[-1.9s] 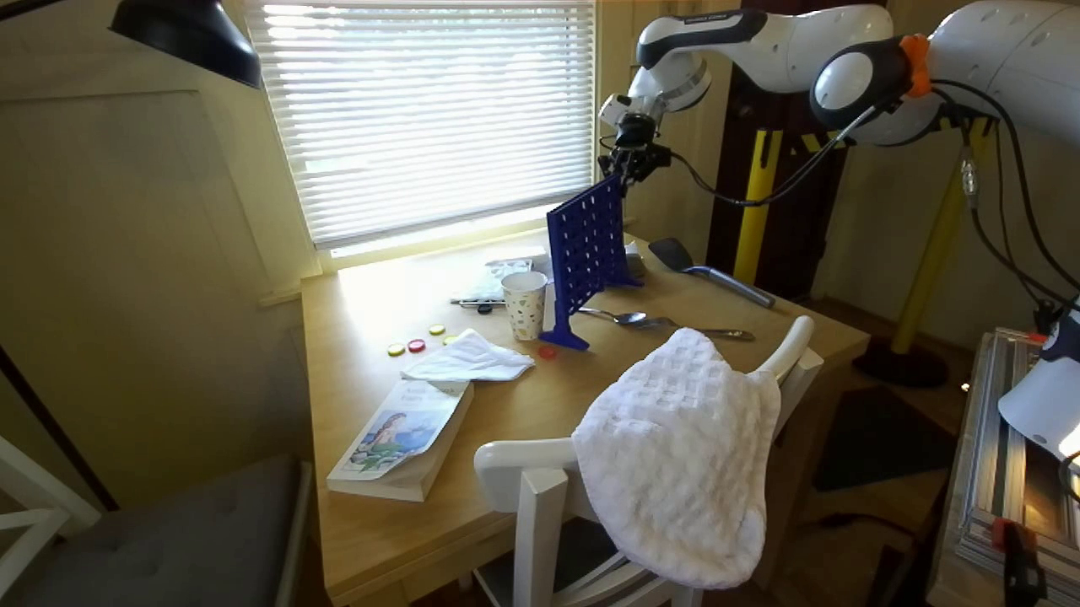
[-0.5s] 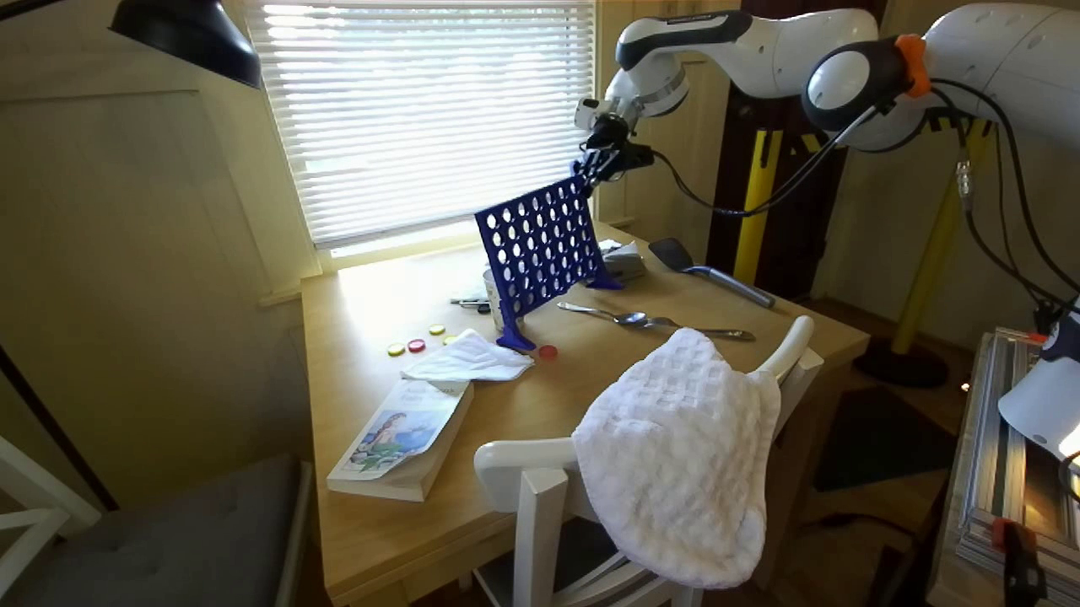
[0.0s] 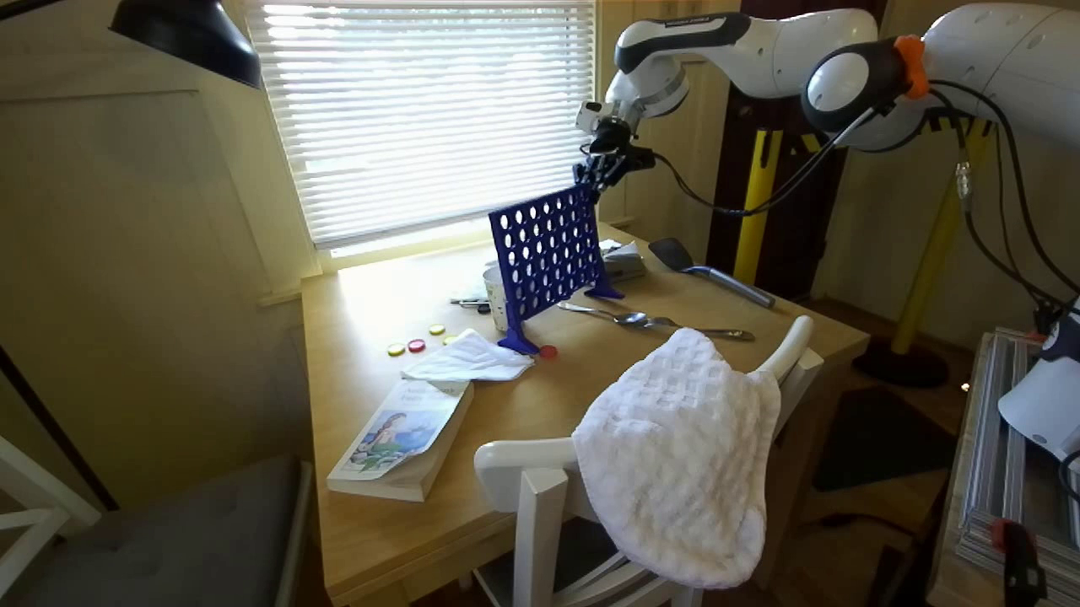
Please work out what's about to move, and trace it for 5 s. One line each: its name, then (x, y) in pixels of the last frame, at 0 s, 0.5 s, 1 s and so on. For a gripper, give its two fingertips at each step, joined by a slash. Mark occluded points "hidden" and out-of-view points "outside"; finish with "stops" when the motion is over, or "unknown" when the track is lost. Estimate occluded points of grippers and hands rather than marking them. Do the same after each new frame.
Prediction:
gripper: (585, 206)/(595, 205) (590, 203)/(620, 198) (611, 176)/(651, 165) (593, 120)/(635, 117) (580, 80)/(619, 81) (562, 93)/(588, 96) (519, 124)/(528, 124) (512, 146)/(520, 134) (520, 149)/(526, 132) (508, 165)/(496, 139) (512, 169)/(482, 146)

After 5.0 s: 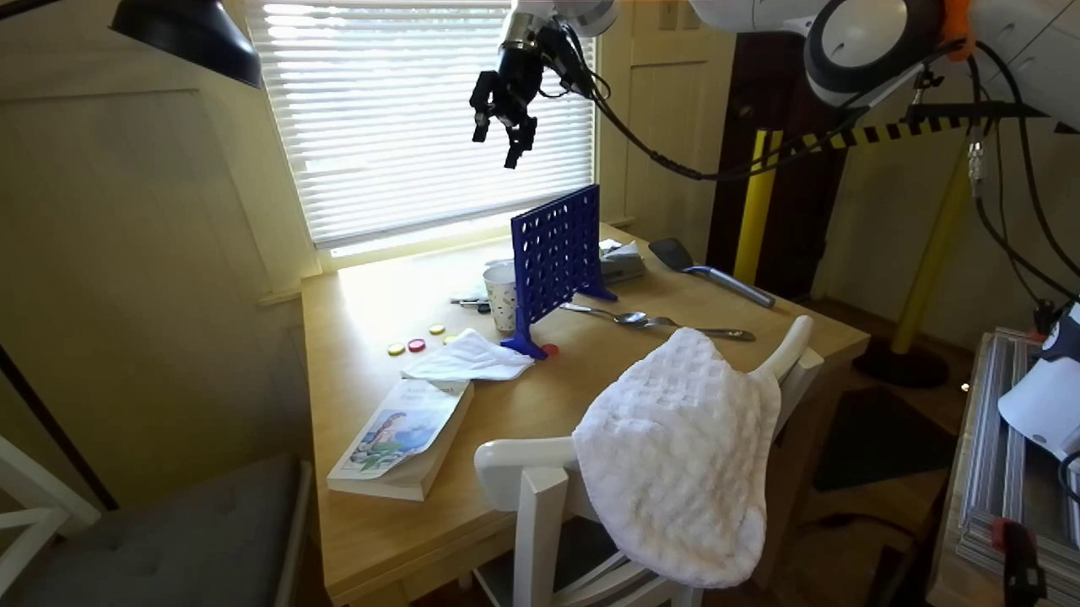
gripper: (512, 169)/(482, 146) (524, 171)/(493, 150) (555, 206)/(525, 196) (545, 216)/(517, 212) (521, 238)/(497, 236) (517, 253)/(495, 252) (524, 252)/(502, 251) (533, 249)/(512, 247) (539, 253)/(517, 250) stops

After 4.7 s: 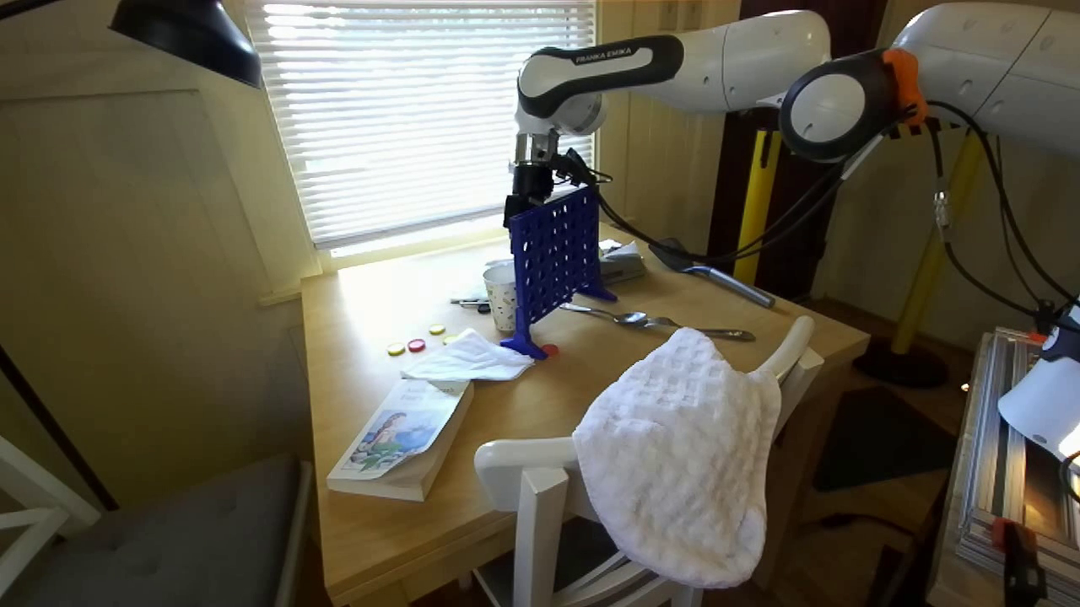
speckled paper cup: (505, 297) (505, 297) (505, 297) (505, 297) (505, 297) (505, 297) (504, 297) (504, 297) (503, 297) (494, 292) (483, 266)
gripper: (541, 259)/(519, 256) (538, 252)/(516, 248) (524, 237)/(502, 232) (508, 236)/(485, 233) (490, 245)/(467, 244) (503, 257)/(478, 255) (515, 263)/(489, 261) (522, 272)/(495, 270) (515, 277)/(502, 277) (509, 277)/(508, 276) (500, 251)/(498, 251)

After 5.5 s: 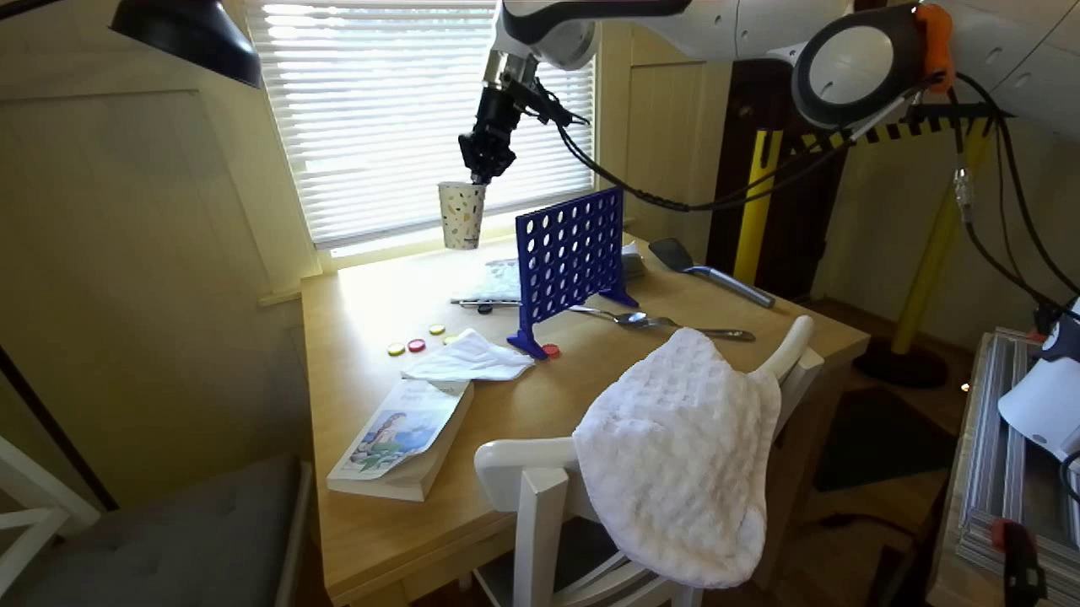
speckled paper cup: (461, 214) (456, 191) (453, 182) (446, 189) (438, 183) (485, 154) (532, 125) (548, 103) (543, 103) (554, 83) (568, 59)
gripper: (480, 198)/(479, 198) (465, 157)/(464, 157) (484, 159)/(482, 159) (467, 162)/(465, 163) (463, 162)/(460, 162) (492, 140)/(489, 140) (556, 93)/(553, 94) (570, 66)/(567, 67) (566, 69)/(564, 70) (570, 47)/(567, 48) (593, 27)/(591, 27)

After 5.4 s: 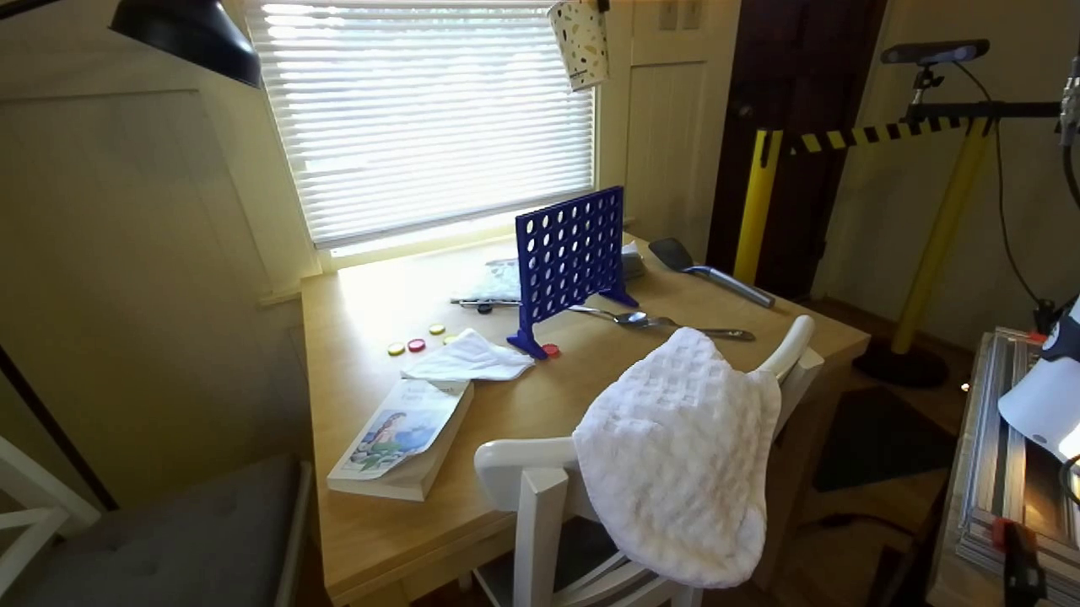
speckled paper cup: (579, 40) (614, 36) (650, 31) (678, 28) (677, 32) (651, 110) (648, 171) (638, 188) (625, 192) (625, 200) (626, 208)
gripper: (604, 11)/(603, 11) (610, 10)/(607, 11) outside (708, 3)/(706, 4) (701, 5)/(699, 5) (660, 84)/(658, 84) (671, 165)/(669, 166) (663, 166)/(662, 167) (631, 182)/(630, 182) (633, 182)/(631, 182) (643, 194)/(641, 194)

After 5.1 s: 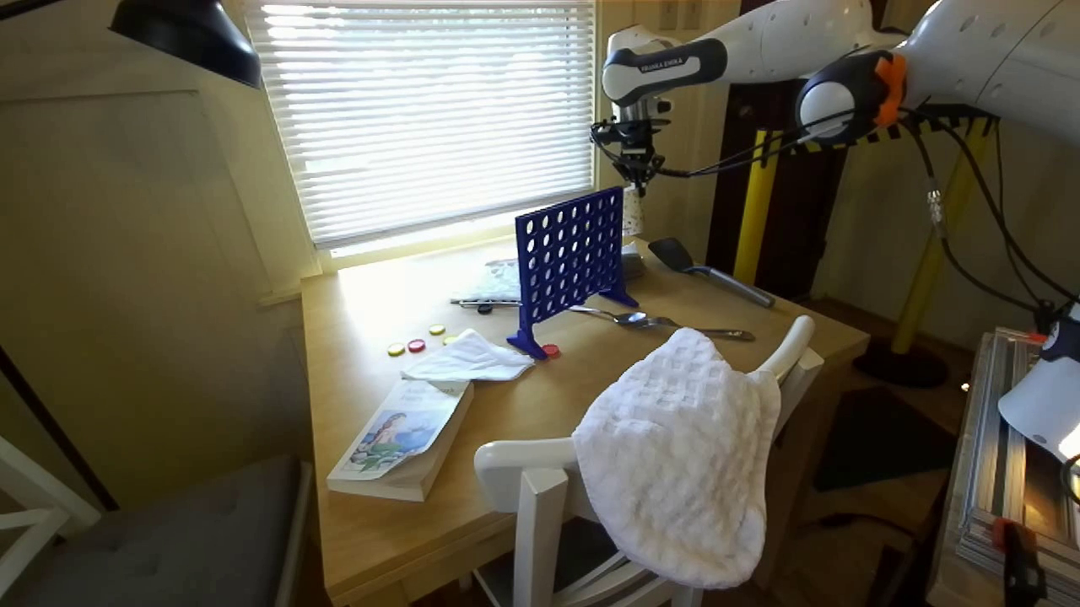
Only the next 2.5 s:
gripper: (644, 196)/(643, 196) (656, 207)/(655, 207) (656, 214)/(655, 214) (648, 212)/(647, 212) (636, 217)/(633, 216) (640, 216)/(623, 211)

